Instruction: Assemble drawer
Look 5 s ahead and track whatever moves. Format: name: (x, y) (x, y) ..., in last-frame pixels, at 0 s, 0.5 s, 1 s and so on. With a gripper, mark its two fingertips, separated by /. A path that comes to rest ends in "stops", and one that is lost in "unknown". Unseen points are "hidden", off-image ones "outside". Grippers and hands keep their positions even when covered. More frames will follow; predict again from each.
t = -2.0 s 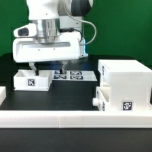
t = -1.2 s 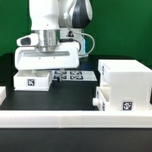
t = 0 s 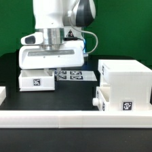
white drawer with knob: (38, 80) (46, 72) (49, 72) (58, 76) (66, 79) (74, 82) (79, 83) (81, 84) (83, 85) (86, 86) (88, 86)
gripper: (53, 81)/(54, 81) (62, 72)/(63, 72) (62, 72)/(63, 72) (66, 73)/(67, 73) (64, 75)/(64, 74) (69, 79)/(69, 78) (72, 80)/(72, 79) (74, 81)/(74, 80) (77, 82)/(77, 81) (78, 83)/(78, 83) (79, 83)/(78, 83)

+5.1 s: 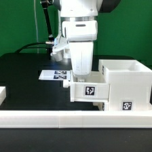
white drawer with knob: (89, 86) (87, 86) (92, 86) (95, 86) (102, 86) (101, 86) (101, 86) (101, 86) (113, 86) (120, 86) (120, 86)
gripper: (79, 83)/(79, 83) (80, 83)/(80, 83) (84, 83)/(84, 82) (84, 83)/(84, 82) (92, 83)/(91, 82) (93, 80)/(91, 75) (83, 68)/(80, 61) (68, 84)/(66, 76) (82, 84)/(80, 75) (91, 85)/(89, 76) (71, 82)/(70, 73)

